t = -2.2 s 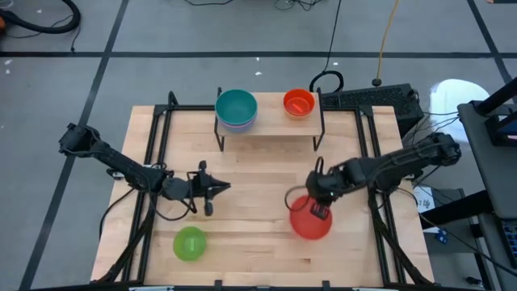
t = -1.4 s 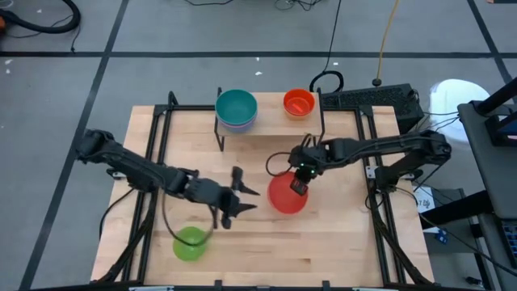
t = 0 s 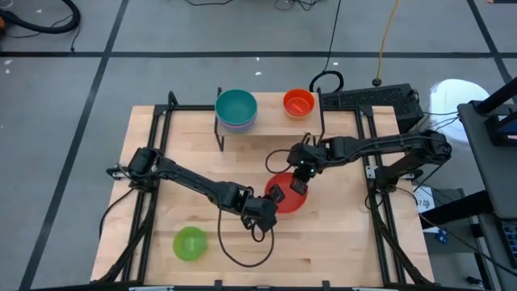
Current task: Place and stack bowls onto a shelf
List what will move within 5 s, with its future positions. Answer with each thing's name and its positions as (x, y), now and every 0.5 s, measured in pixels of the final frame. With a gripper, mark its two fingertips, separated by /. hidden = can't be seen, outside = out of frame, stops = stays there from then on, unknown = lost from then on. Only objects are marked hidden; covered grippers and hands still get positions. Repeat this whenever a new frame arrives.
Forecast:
large red bowl: (286, 192) (284, 190) (273, 177) (259, 147) (247, 117) (236, 93) (232, 95) (234, 99) (235, 104) stops
robot's left gripper: (277, 206)/(275, 207) (276, 204)/(274, 206) (267, 195)/(266, 196) (257, 167)/(256, 169) (250, 134)/(249, 137) (240, 113)/(240, 116) (237, 114)/(236, 116) (236, 110)/(237, 117) (237, 105)/(238, 121) (241, 114)/(241, 129) (241, 117)/(242, 119)
robot's right gripper: (293, 178)/(294, 177) (279, 169)/(282, 161) (295, 161)/(297, 151) (296, 178)/(297, 168) (294, 194)/(293, 183) (289, 204)/(288, 193) stops

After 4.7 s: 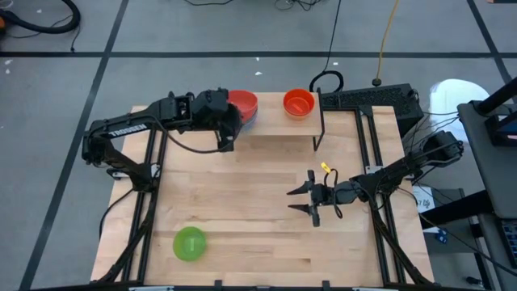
small green bowl: (190, 243) (190, 243) (190, 243) (190, 243) (190, 243) (190, 243) (190, 244) (190, 244) (193, 246) (210, 233) (232, 206)
robot's left gripper: (242, 117)/(243, 125) (242, 123)/(242, 124) (232, 108)/(234, 118) (235, 118)/(238, 130) (237, 122)/(240, 137) (209, 179)/(209, 188) (196, 212)/(196, 224) (194, 222)/(194, 234) (195, 231)/(195, 235) (210, 219)/(210, 220) (234, 188)/(234, 188)
robot's right gripper: (287, 205)/(287, 194) (287, 205)/(287, 194) (287, 205)/(287, 194) (287, 205)/(287, 194) (287, 205)/(287, 194) (287, 205)/(287, 195) (287, 205)/(287, 195) (287, 202)/(287, 192) (287, 203)/(287, 192) (285, 200)/(285, 190) (267, 204)/(267, 192)

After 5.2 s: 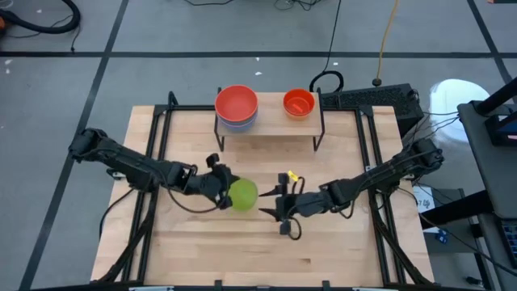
small green bowl: (242, 195) (243, 185) (243, 184) (246, 184) (250, 184) (254, 184) (258, 184) (268, 164) (281, 131) (295, 99) (298, 93)
robot's left gripper: (238, 178)/(239, 179) (238, 170)/(238, 170) (238, 169)/(238, 169) (240, 169)/(240, 169) (244, 169)/(245, 171) (247, 173)/(250, 180) (244, 159)/(249, 173) (239, 167)/(242, 176) (239, 175)/(241, 182) (237, 179)/(239, 185) (237, 182)/(238, 189)
robot's right gripper: (260, 207)/(260, 195) (251, 205)/(250, 195) (253, 198)/(252, 191) (255, 194)/(253, 190) (257, 193)/(257, 192) (259, 193)/(259, 193) (260, 197)/(260, 197) (269, 184)/(269, 184) (279, 132)/(279, 132) (290, 107)/(290, 107) (292, 104)/(292, 104)

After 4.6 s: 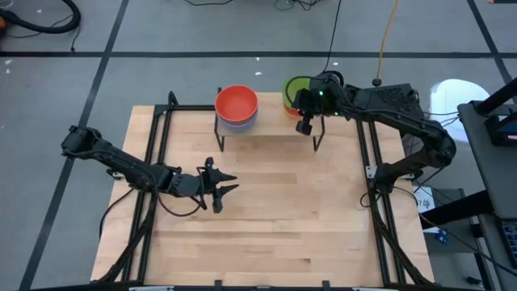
robot's left gripper: (237, 179)/(239, 185) (237, 183)/(238, 190) (236, 186)/(237, 192) (236, 185)/(237, 192) (236, 185)/(237, 192) (236, 185)/(237, 192) (237, 185)/(238, 192) (237, 184)/(238, 189) (238, 178)/(238, 180) (240, 179)/(240, 179) (227, 179)/(227, 179)
robot's right gripper: (291, 106)/(291, 106) (291, 105)/(291, 105) (294, 105)/(294, 105) (293, 105)/(294, 104) (291, 104)/(293, 101) (290, 107)/(290, 106) (289, 110)/(291, 104) (287, 137)/(287, 134) (294, 161)/(294, 161) (301, 170)/(301, 170) (309, 174)/(309, 174)

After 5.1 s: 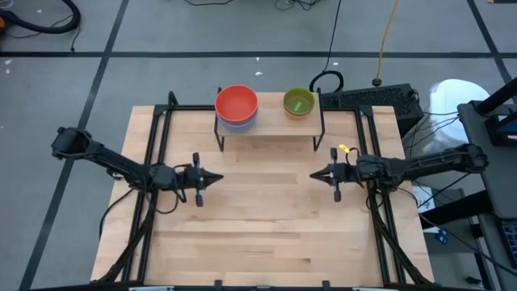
robot's left gripper: (224, 178)/(224, 178) (215, 175)/(215, 175) (215, 175)/(215, 175) (215, 175)/(215, 175) (214, 174)/(214, 175) (214, 175)/(214, 175) (209, 177)/(209, 177) (202, 171)/(202, 171) stops
robot's right gripper: (310, 175)/(310, 175) (313, 176)/(313, 176) (317, 176)/(317, 176) (321, 180)/(321, 180) (325, 181)/(325, 181) stops

